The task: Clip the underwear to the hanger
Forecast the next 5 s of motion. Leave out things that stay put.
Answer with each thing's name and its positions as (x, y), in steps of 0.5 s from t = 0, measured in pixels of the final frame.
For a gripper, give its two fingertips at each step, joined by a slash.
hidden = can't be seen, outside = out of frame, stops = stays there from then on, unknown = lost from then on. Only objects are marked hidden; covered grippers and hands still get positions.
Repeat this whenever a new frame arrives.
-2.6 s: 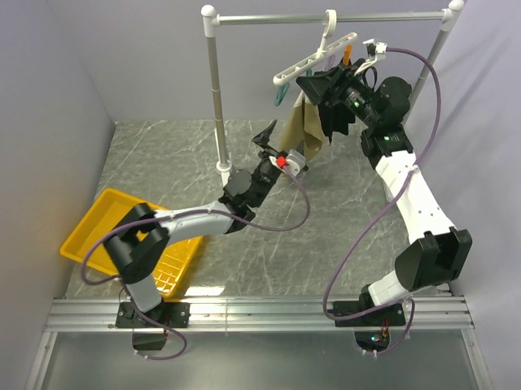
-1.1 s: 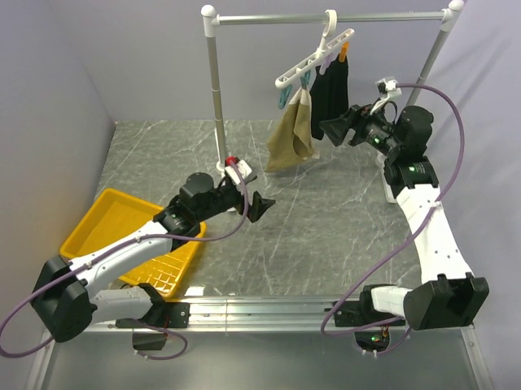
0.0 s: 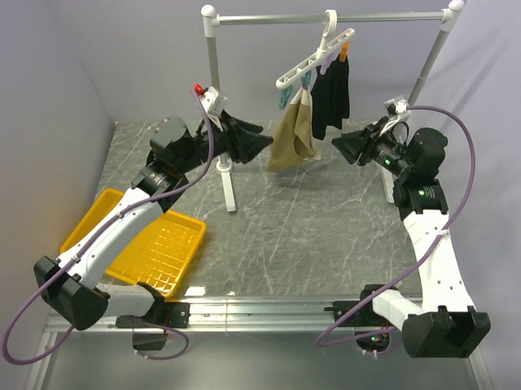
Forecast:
robot's left gripper: (261, 128)/(271, 137) (254, 102)/(268, 111) (266, 102)/(283, 118) (276, 99)/(291, 112) (284, 100)/(290, 106) (286, 101)/(289, 105) (286, 101)/(290, 104) (286, 100)/(290, 103) (288, 101)/(292, 104) (288, 102)/(295, 107) (271, 137)/(286, 153)
robot's right gripper: (332, 139)/(340, 135) (302, 109)/(313, 102) (289, 98)/(302, 93) (285, 95)/(299, 89) (281, 91)/(294, 88) (279, 89)/(290, 88) (277, 90)/(290, 89) (278, 88)/(290, 87) (280, 89)/(293, 86) (286, 87)/(291, 85) (286, 85)/(291, 83)

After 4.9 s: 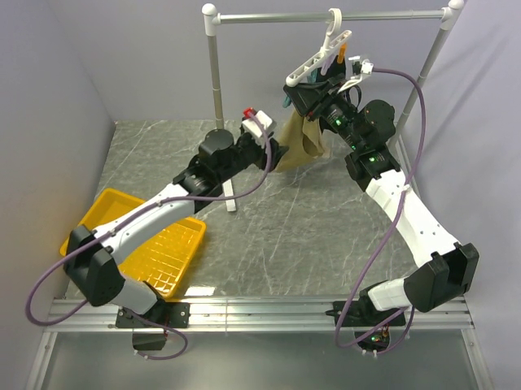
robot's left gripper: (273, 133)/(288, 146) (289, 176)/(295, 200) (304, 173)/(304, 196) (329, 186)/(325, 206) (330, 168)/(327, 185) (337, 158)/(333, 173) (320, 139)/(318, 154) (314, 161)/(313, 165) (313, 152)/(314, 165) (322, 150)/(321, 169) (297, 161)/(297, 161)

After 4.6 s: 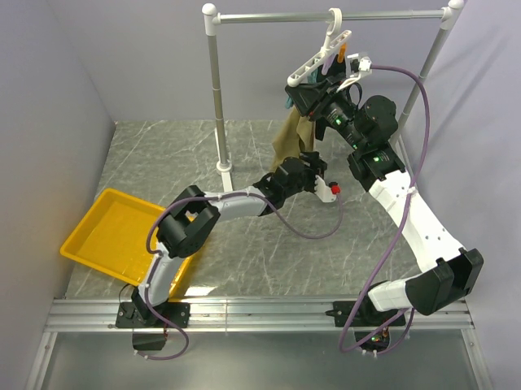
tan underwear with cream waistband: (295, 137) (293, 140) (286, 141) (283, 127) (290, 131) (298, 135) (301, 137) (301, 139) (301, 138) stops
robot's left gripper: (318, 153)/(316, 170) (291, 158)/(291, 158) (261, 136)/(261, 136) (248, 110)/(248, 110) (266, 107)/(266, 107) (273, 125)/(276, 127) (255, 131)/(266, 144) (281, 161)/(279, 182) (295, 156)/(293, 177) (318, 153)/(316, 173) (320, 138)/(317, 155)

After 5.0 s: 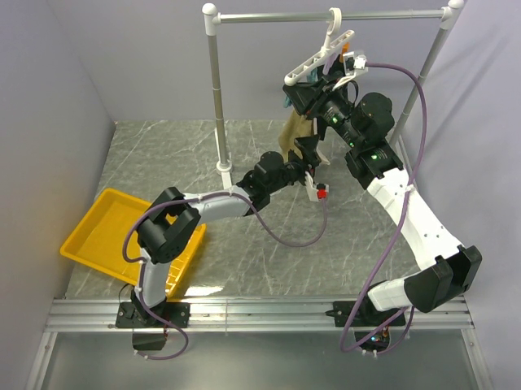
tan underwear with cream waistband: (300, 135) (299, 135) (300, 135) (300, 135) (299, 135) (296, 137) (296, 137) (296, 138) (292, 136) (285, 134) (279, 133)
robot's left gripper: (320, 138)/(317, 155) (320, 136)/(318, 153) (321, 135)/(318, 150) (320, 141)/(316, 153) (322, 135)/(317, 147) (325, 141)/(316, 150) (319, 141)/(319, 141) (311, 141)/(311, 141) (281, 109)/(281, 109) (272, 111)/(272, 111) (270, 100)/(270, 100)

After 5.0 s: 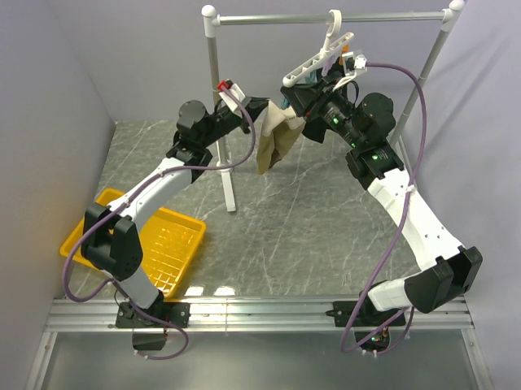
white clip hanger: (320, 57) (320, 57) (319, 57) (322, 56) (327, 55) (329, 54) stops
black underwear: (327, 100) (327, 100) (326, 101) (332, 98) (338, 97) (342, 97) (344, 98) stops

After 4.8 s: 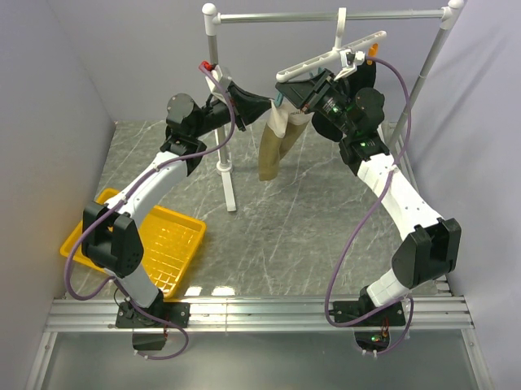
tan underwear with cream waistband: (282, 133) (281, 132) (280, 130) (280, 130) (281, 130) (281, 129) (280, 128) (279, 125) stops
robot's left gripper: (274, 102)/(274, 102) (274, 100)/(274, 100) (273, 99)/(273, 99) (273, 97)/(273, 97) (273, 98)/(273, 98) (273, 97)/(273, 97) (272, 95)/(272, 95) (272, 91)/(272, 91) (271, 86)/(271, 86) stops

